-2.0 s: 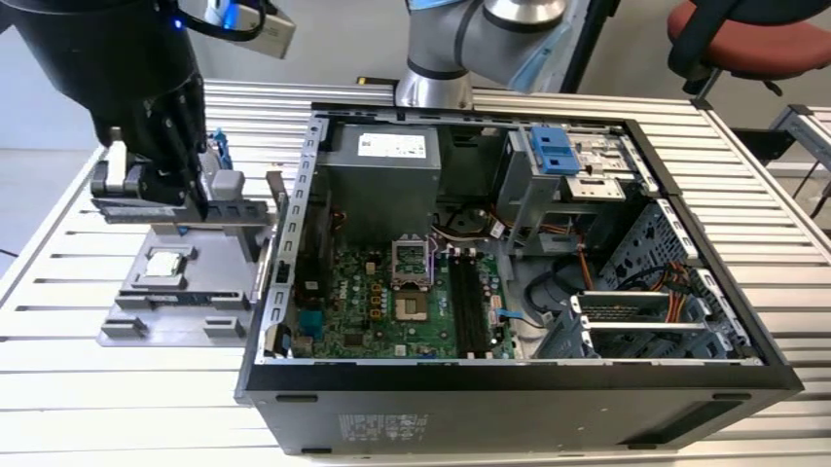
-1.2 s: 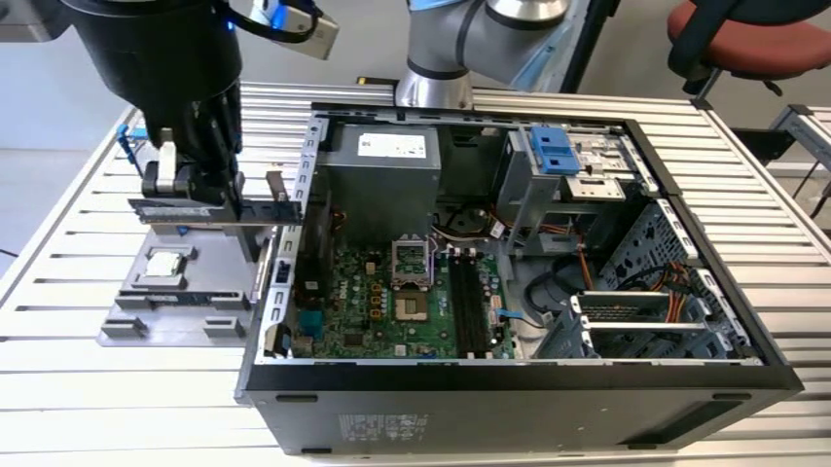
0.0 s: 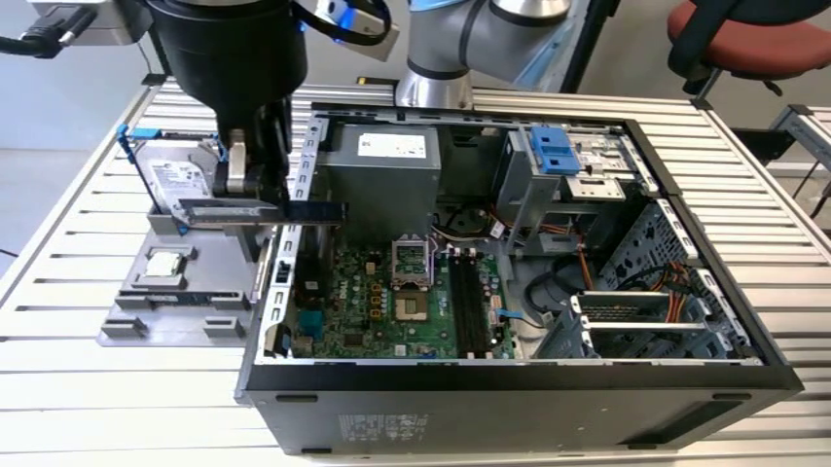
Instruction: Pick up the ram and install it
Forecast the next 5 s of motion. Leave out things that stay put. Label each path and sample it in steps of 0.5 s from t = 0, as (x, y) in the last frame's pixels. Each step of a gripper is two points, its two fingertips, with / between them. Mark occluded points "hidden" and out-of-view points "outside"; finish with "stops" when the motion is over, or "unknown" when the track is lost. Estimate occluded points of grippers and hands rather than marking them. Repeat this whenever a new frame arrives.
RAM stick: (264, 211) (285, 211) (305, 210) (323, 208) (341, 203) (359, 198) (376, 193) (393, 192) (410, 190) (425, 189) (439, 188)
gripper: (276, 213)/(276, 213) (295, 213)/(295, 213) (313, 212)/(313, 212) (333, 210)/(333, 210) (351, 206)/(351, 206) (367, 200)/(367, 200) (385, 196)/(385, 196) (404, 194)/(404, 194) (420, 192)/(420, 192) (431, 191)/(431, 191) (442, 190)/(442, 190)

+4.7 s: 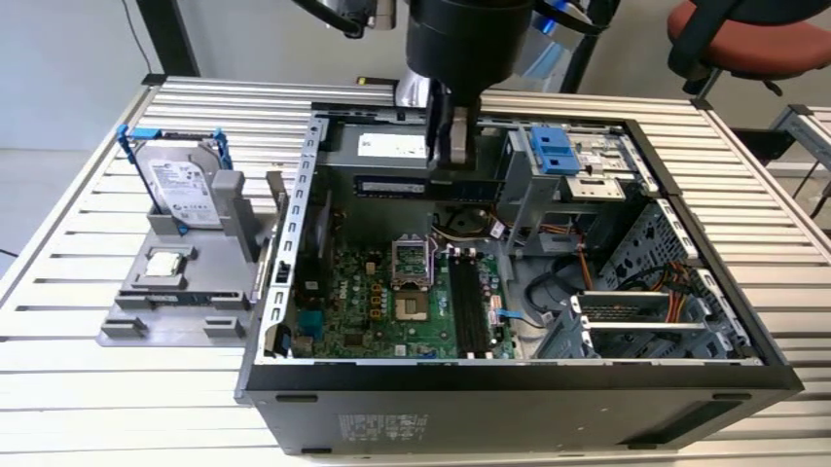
RAM stick: (430, 188) (446, 188) (461, 188) (476, 188) (495, 187) (512, 184) (509, 179) stops
gripper: (435, 191)/(435, 191) (449, 190)/(449, 190) (465, 190)/(465, 190) (481, 190)/(481, 190) (501, 190)/(501, 190) (515, 186)/(515, 186) (513, 178)/(513, 178) stops

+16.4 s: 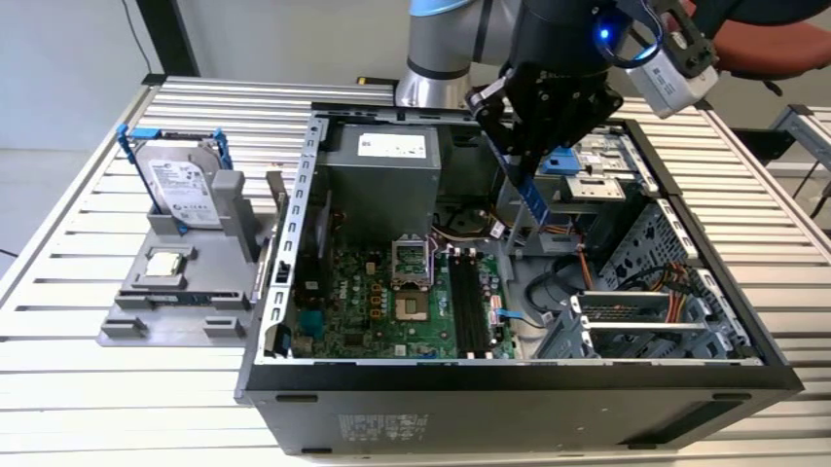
RAM stick: (518, 175) (519, 176) (520, 177) (520, 177) (522, 180) (525, 185) (525, 189) (524, 193) (523, 196) stops
gripper: (519, 178)/(519, 178) (519, 178)/(519, 178) (519, 178)/(519, 178) (519, 179)/(519, 179) (521, 182)/(521, 182) (524, 185)/(524, 185) (525, 189)/(525, 189) (525, 194)/(525, 194) (524, 197)/(524, 197) stops

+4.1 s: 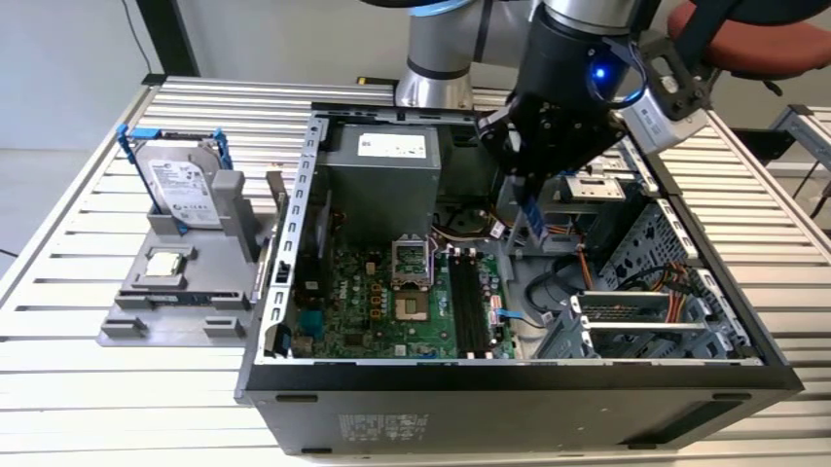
RAM stick: (523, 197) (522, 200) (522, 202) (521, 205) (520, 208) (519, 212) (518, 215) (516, 218) (515, 222) (514, 225) (513, 229)
gripper: (524, 198)/(524, 198) (524, 201)/(524, 201) (523, 203)/(523, 203) (523, 205)/(523, 205) (521, 208)/(521, 208) (520, 212)/(520, 212) (519, 216)/(519, 216) (517, 219)/(517, 219) (516, 222)/(516, 222) stops

